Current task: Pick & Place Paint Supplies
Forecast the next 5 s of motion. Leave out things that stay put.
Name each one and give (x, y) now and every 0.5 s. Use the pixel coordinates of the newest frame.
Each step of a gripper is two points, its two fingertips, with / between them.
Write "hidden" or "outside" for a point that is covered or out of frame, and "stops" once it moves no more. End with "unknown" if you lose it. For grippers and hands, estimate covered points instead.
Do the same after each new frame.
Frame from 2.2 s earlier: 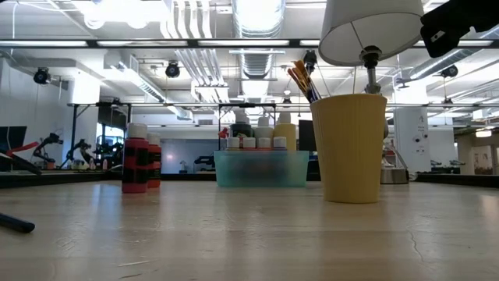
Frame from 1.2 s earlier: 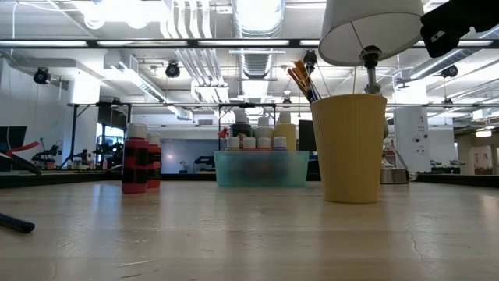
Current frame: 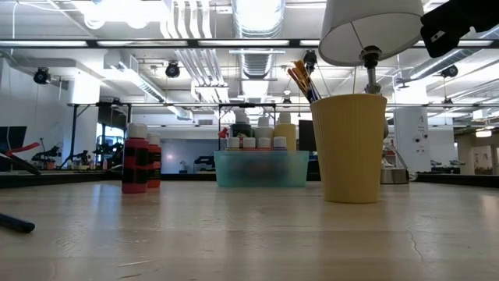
pink paint bottle: hidden hidden hidden hidden hidden hidden hidden hidden (185, 54) (228, 84) (241, 111)
robot's left gripper: outside outside outside outside outside outside outside (8, 5)/outside (186, 28)/(191, 19) (229, 68)/(237, 63) (242, 92)/(251, 90)

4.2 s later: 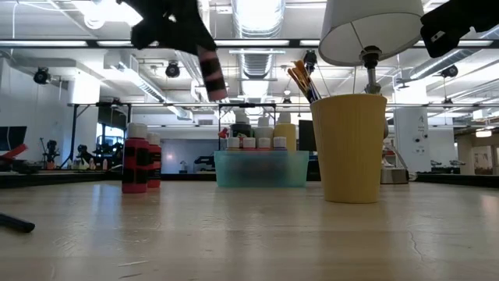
pink paint bottle: (209, 68) (241, 94) (241, 123) (239, 145) (238, 160) stops
robot's left gripper: (203, 48)/(211, 42) (234, 77)/(242, 73) (242, 99)/(250, 98) (228, 121)/(237, 121) (233, 136)/(242, 135) (234, 139)/(243, 139) (232, 139)/(246, 139) (233, 102)/(248, 98) (199, 64)/(211, 58) (159, 65)/(167, 58) (127, 78)/(123, 69)

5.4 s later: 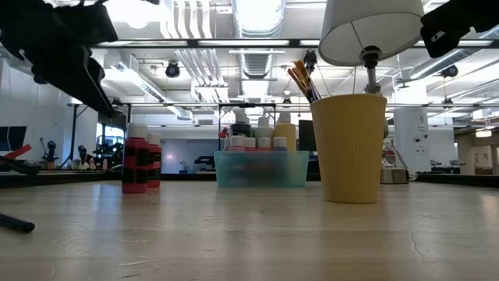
crimson paint bottle: (136, 158) (136, 158) (136, 158) (136, 158) (136, 158) (136, 158) (135, 158) (138, 153) (170, 121) (230, 101) (255, 118)
robot's left gripper: (113, 107)/(106, 102) (118, 120)/(114, 116) (126, 119)/(124, 118) (136, 121)/(136, 123) (139, 122)/(140, 122) (139, 126)/(140, 126) (146, 129)/(147, 129) (145, 130)/(146, 130) (172, 94)/(175, 91) (230, 70)/(239, 66) (255, 98)/(265, 97)

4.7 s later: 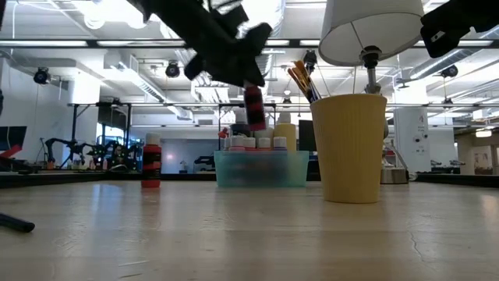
crimson paint bottle: (253, 104) (256, 128) (255, 146) (254, 155) (254, 159) stops
robot's left gripper: (249, 80)/(258, 77) (253, 105)/(263, 104) (251, 119)/(261, 119) (252, 129)/(261, 130) (251, 137)/(261, 137) (251, 134)/(264, 136) (252, 120)/(266, 121) (238, 74)/(250, 74) (193, 46)/(201, 45) (157, 61)/(163, 59) (133, 87)/(137, 83)

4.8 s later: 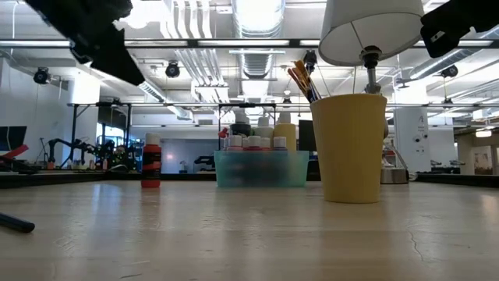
orange-red paint bottle: (152, 161) (152, 161) (152, 161) (152, 161) (152, 161) (152, 161) (152, 161) (152, 161) (153, 161) (173, 139) (193, 87)
robot's left gripper: (138, 77)/(143, 74) (124, 114)/(128, 116) (117, 141)/(128, 141) (123, 132)/(135, 134) (127, 141)/(138, 142) (133, 145)/(145, 148) (144, 150)/(158, 154) (151, 152)/(166, 155) (156, 154)/(165, 155) (182, 135)/(186, 131) (203, 86)/(204, 80)

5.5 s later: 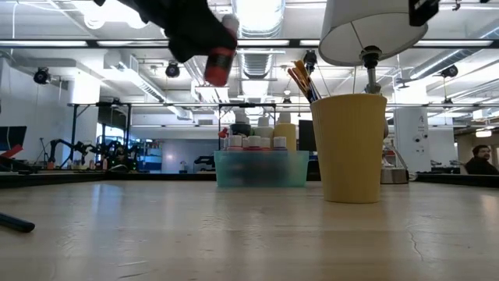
orange-red paint bottle: (222, 52) (263, 40) (290, 27) (291, 20) (292, 18) (293, 16) (291, 25) (288, 46) (285, 67) (274, 112) (271, 129)
robot's left gripper: (230, 50)/(231, 41) (272, 42)/(274, 32) (296, 23)/(299, 14) (294, 18)/(297, 9) (295, 15)/(297, 6) (297, 11)/(300, 2) (296, 12)/(299, 3) (273, 33)/(281, 26) (231, 60)/(240, 59) (205, 58)/(215, 48) (202, 60)/(212, 49)
robot's right gripper: outside outside outside outside outside/(291, 5) outside outside outside/(289, 3) (284, 37)/(286, 42) (269, 93)/(274, 96) (262, 104)/(268, 106)

